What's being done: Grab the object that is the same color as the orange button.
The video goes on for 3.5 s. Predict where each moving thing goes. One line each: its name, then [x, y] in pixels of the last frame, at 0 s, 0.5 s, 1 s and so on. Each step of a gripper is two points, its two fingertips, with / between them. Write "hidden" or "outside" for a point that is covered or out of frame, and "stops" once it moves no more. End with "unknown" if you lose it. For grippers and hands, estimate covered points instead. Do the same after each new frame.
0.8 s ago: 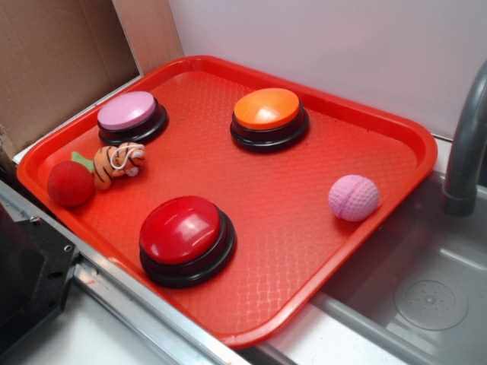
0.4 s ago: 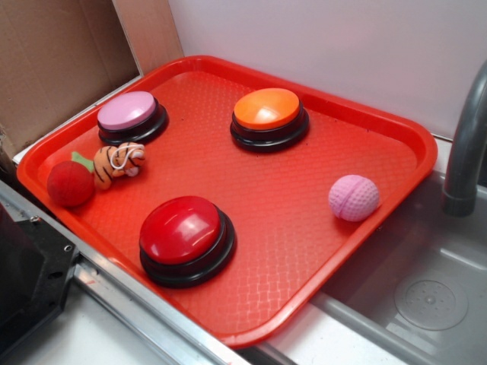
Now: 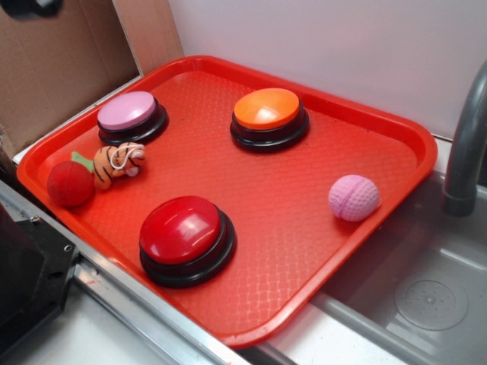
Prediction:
orange plush tiger: [118, 163] [118, 163] [118, 163] [119, 163] [120, 162] [120, 138] [119, 98] [119, 67]
robot's right gripper: outside/[50, 12] [39, 89]/[105, 67] [81, 132]/[136, 103] [106, 170]/[154, 144] [117, 172]/[160, 150] [121, 160]/[160, 151] [120, 111]/[158, 109] [116, 63]/[151, 66]

